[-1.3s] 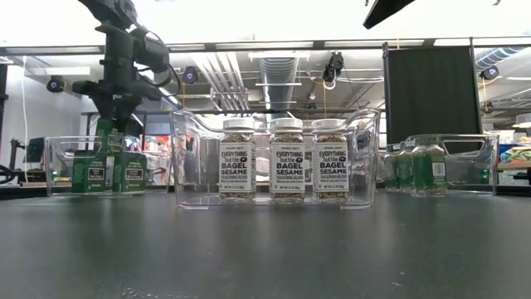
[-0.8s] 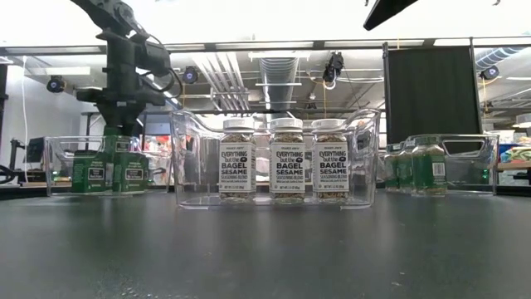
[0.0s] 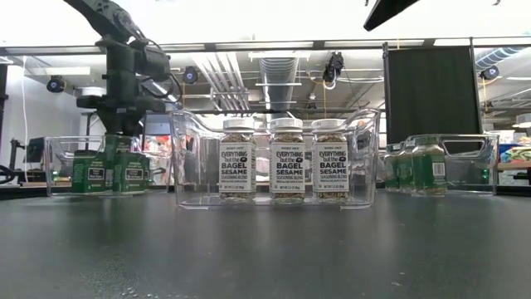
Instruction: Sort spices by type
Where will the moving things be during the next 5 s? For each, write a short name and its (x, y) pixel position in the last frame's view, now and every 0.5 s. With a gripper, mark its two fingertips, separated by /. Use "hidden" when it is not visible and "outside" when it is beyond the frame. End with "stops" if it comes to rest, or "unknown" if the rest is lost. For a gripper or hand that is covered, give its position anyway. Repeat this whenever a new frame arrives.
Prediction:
green spice tin: (118, 155) (116, 161) (115, 166) (115, 169) stops
left gripper: (114, 145)/(127, 147) (113, 151)/(126, 152) (112, 155)/(125, 156) (112, 158)/(126, 159) (112, 160)/(126, 161) (112, 161)/(127, 162) (112, 161)/(127, 162) (111, 161)/(128, 162) (111, 158)/(131, 159) (116, 147)/(137, 149) (122, 135)/(139, 139)

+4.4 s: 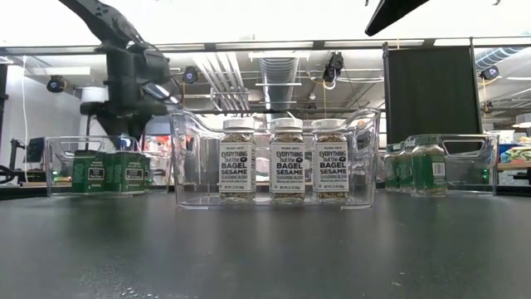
left gripper: (115, 149)/(136, 151) (121, 137)/(139, 141) (147, 113)/(151, 112) outside (178, 37)/(139, 60) (147, 44)/(117, 75) (134, 62)/(109, 94) (139, 78)/(112, 108) (140, 86)/(112, 114) (141, 91)/(112, 117) (141, 96)/(112, 119)
right gripper: (370, 36)/(365, 32) (370, 36)/(365, 32) (368, 36)/(363, 32) outside (359, 9)/(358, 0) (396, 22)/(392, 0) (432, 38)/(427, 1) (440, 63)/(435, 23) (437, 82)/(432, 34) stops

